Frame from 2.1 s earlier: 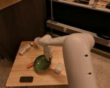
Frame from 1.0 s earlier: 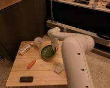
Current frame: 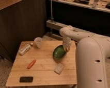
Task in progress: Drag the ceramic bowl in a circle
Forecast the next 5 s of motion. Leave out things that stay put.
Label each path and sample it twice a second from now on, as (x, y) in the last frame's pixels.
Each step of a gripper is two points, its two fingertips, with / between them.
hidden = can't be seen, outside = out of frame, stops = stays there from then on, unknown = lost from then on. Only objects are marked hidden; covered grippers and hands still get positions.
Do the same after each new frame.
green ceramic bowl: (60, 52) (57, 54) (54, 56) (51, 59) (49, 61) (46, 63) (43, 64) (42, 64) (41, 63) (41, 63) (42, 63)
gray packet: (59, 68) (59, 70) (60, 72) (60, 74) (61, 76) (61, 77) (62, 79) stops
robot's right gripper: (65, 51)/(68, 51) (65, 57)/(68, 56) (65, 64)/(67, 64) (61, 66)/(64, 66) (54, 66)/(57, 66) (53, 64)/(55, 64) (50, 61)/(52, 60) (49, 60)/(51, 59) (49, 59)/(51, 59) (49, 59)/(51, 58) (48, 60)/(50, 59)

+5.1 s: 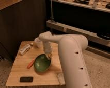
green ceramic bowl: (42, 63) (42, 63) (42, 63) (44, 61) (46, 58) (48, 56) (49, 55) (49, 55) (49, 56) (49, 57) (49, 57)
robot's right gripper: (49, 60)/(51, 59) (48, 60)/(50, 59) (48, 59)/(50, 58) (49, 57)/(51, 56) (53, 54)/(55, 53) (54, 53)/(56, 53) (56, 53)/(58, 53) (59, 54)/(61, 54) (61, 56)/(63, 57) (61, 59)/(63, 59) (60, 61)/(62, 61)

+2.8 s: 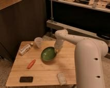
green ceramic bowl: (49, 54) (49, 55) (49, 56) (49, 56) (49, 57) (49, 58) (49, 58) (49, 59) (49, 60) (49, 60) (48, 61)
robot's right gripper: (55, 53)/(57, 53) (58, 54)/(60, 54) (60, 55)/(62, 55) (62, 57)/(64, 57) (60, 61)/(63, 61) (58, 60)/(60, 60) (55, 62)/(58, 62) (55, 60)/(57, 60) (54, 60)/(56, 59) (54, 59)/(56, 58) (55, 60)/(57, 59)

